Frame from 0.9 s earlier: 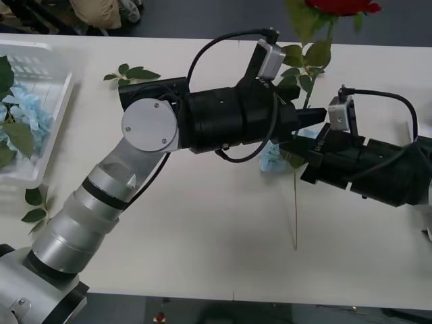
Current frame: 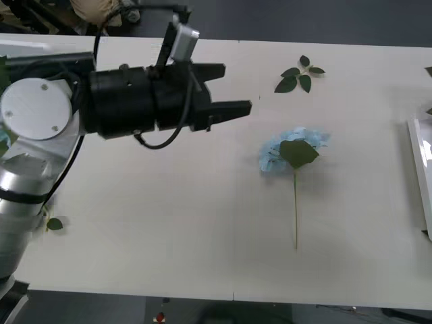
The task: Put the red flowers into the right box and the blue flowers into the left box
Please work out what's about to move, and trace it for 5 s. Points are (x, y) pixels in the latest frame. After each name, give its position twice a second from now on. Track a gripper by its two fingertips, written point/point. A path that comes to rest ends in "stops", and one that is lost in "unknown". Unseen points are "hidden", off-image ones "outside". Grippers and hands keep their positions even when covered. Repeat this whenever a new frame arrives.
light blue flower with stem: (295, 165) (295, 165) (295, 165) (295, 165) (295, 165) (295, 165) (295, 165) (298, 167) (314, 146) (344, 112) (323, 82)
robot's left gripper: (245, 107)/(223, 74) (219, 185)/(204, 143) (225, 194)/(213, 150) (225, 194)/(213, 150) (225, 194)/(213, 150) (225, 194)/(213, 150) (225, 194)/(213, 150) (225, 194)/(213, 150) (225, 194)/(213, 150) (225, 194)/(213, 150) (214, 185)/(198, 148)
robot's right gripper: outside outside outside outside (367, 184)/(397, 184) (287, 167)/(316, 162) (276, 185)/(303, 177) (295, 183)/(299, 182) (300, 166)/(300, 166) (340, 139)/(340, 139) (270, 91)/(270, 91)

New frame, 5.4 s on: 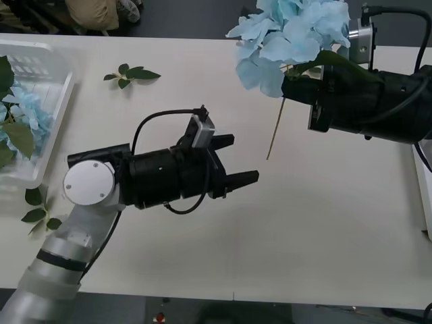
light blue flower with stem: (294, 59) (294, 60) (277, 61) (191, 64) (104, 66) (33, 100) (7, 126) (6, 130) stops
robot's left gripper: (256, 173)/(235, 140) (291, 136)/(272, 118) (287, 125)/(287, 125) (275, 124)/(275, 124) (150, 136)/(149, 135) outside outside outside outside (138, 164)/(129, 141) (212, 165)/(213, 131)
robot's right gripper: (275, 82)/(275, 82) (275, 82)/(275, 82) (275, 82)/(275, 82) (275, 92)/(280, 76) (285, 96)/(293, 66) (340, 149)/(338, 119) (347, 162)/(341, 133) (318, 176)/(312, 144) (313, 186)/(304, 153) stops

